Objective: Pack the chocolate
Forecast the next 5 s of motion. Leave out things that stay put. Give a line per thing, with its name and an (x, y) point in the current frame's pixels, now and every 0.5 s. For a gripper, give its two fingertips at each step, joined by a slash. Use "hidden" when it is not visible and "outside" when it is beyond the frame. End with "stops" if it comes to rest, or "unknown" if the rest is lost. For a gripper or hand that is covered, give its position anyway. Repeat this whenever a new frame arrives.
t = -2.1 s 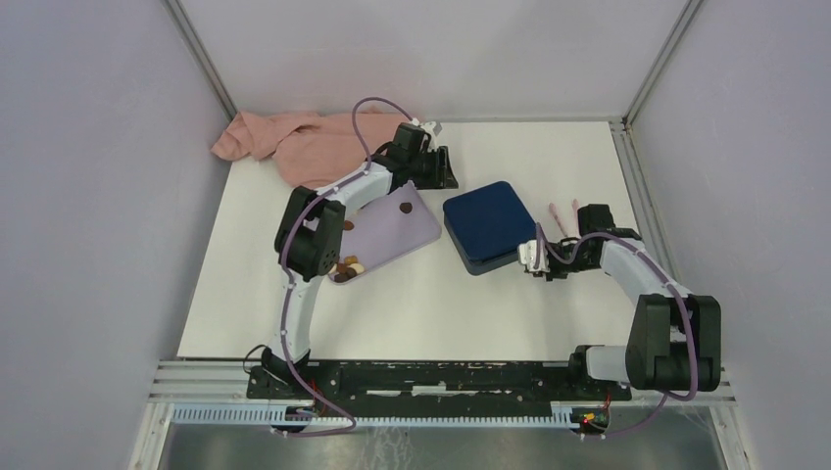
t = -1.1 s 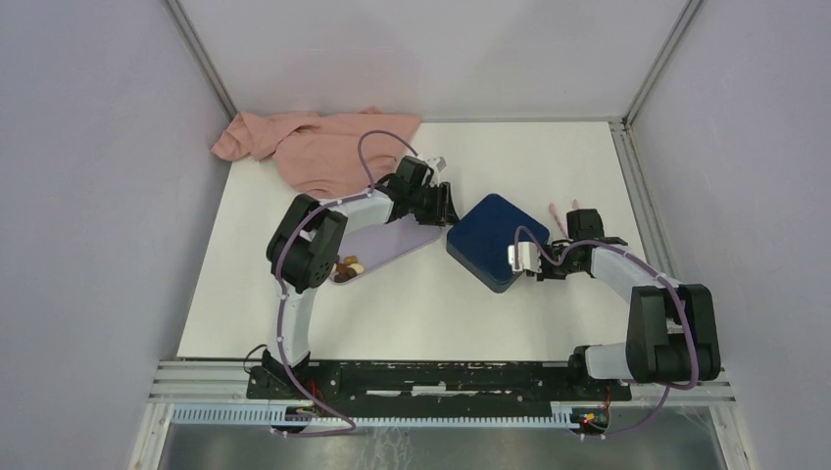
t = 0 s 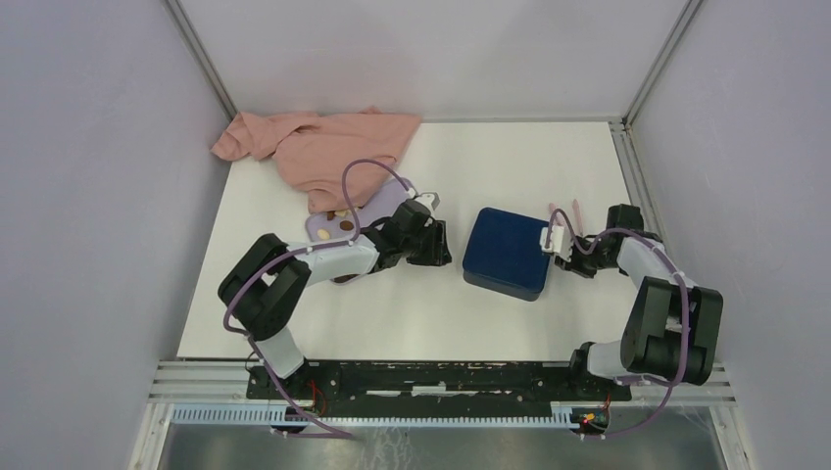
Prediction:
dark blue square box: (508, 253) (509, 253) (480, 248) (471, 247) (473, 247) (479, 247) (488, 247) (496, 248) stops
robot's left gripper: (434, 257)/(451, 258) (433, 234)/(451, 237) (415, 243)/(431, 245) (396, 239)/(412, 240) (415, 243)/(428, 244) (425, 246)/(439, 247) (439, 254)/(452, 256) (434, 257)/(448, 259) (425, 251)/(440, 253) (436, 253)/(447, 255) (447, 250)/(457, 252)
robot's right gripper: (560, 266)/(562, 260) (556, 251)/(556, 251) (520, 249)/(520, 249) (531, 227)/(532, 225) (503, 269)/(502, 264) (493, 297)/(491, 293) (484, 300)/(482, 294) (482, 304)/(480, 300) (480, 290)/(479, 287) (482, 282)/(481, 278) (546, 231)/(547, 228)

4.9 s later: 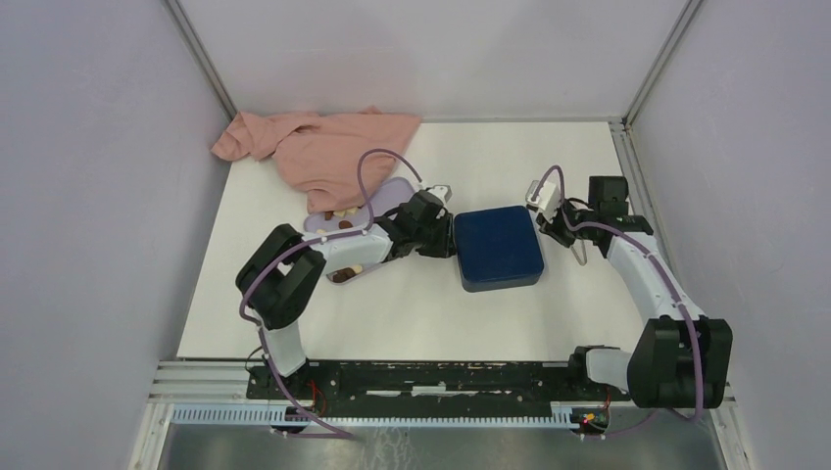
robot's left gripper: (445, 250)/(456, 252) (445, 255)/(456, 256) (447, 256)/(457, 257) (451, 250)/(462, 252) (453, 249)/(464, 250) (452, 247)/(464, 248) (452, 236)/(465, 238) (465, 245)/(476, 247) (446, 228)/(451, 229) (457, 264)/(460, 264) (479, 280)/(483, 281)
robot's right gripper: (538, 229)/(539, 226) (534, 244)/(535, 243) (550, 235)/(554, 232) (551, 228)/(555, 224) (534, 247)/(535, 243) (534, 254)/(535, 251) (537, 193)/(538, 189) (529, 217)/(530, 215) (546, 204)/(551, 197) (548, 237)/(552, 233) (522, 208)/(526, 203)

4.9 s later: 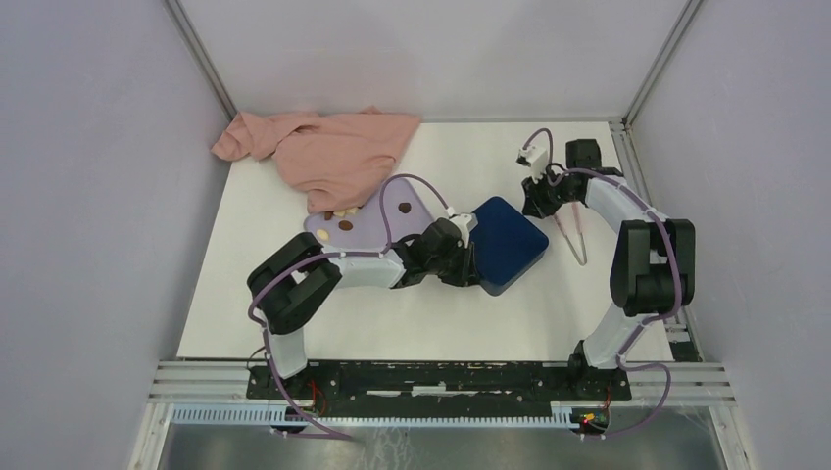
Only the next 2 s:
robot's left gripper: (476, 280)/(480, 281) (423, 243)/(451, 253) (372, 174)/(411, 187) (360, 183)/(397, 200) (358, 187)/(395, 203)
robot's right gripper: (523, 212)/(527, 207) (550, 188)/(574, 154) (562, 160)/(602, 128) (562, 150)/(606, 124) (562, 150)/(605, 125)

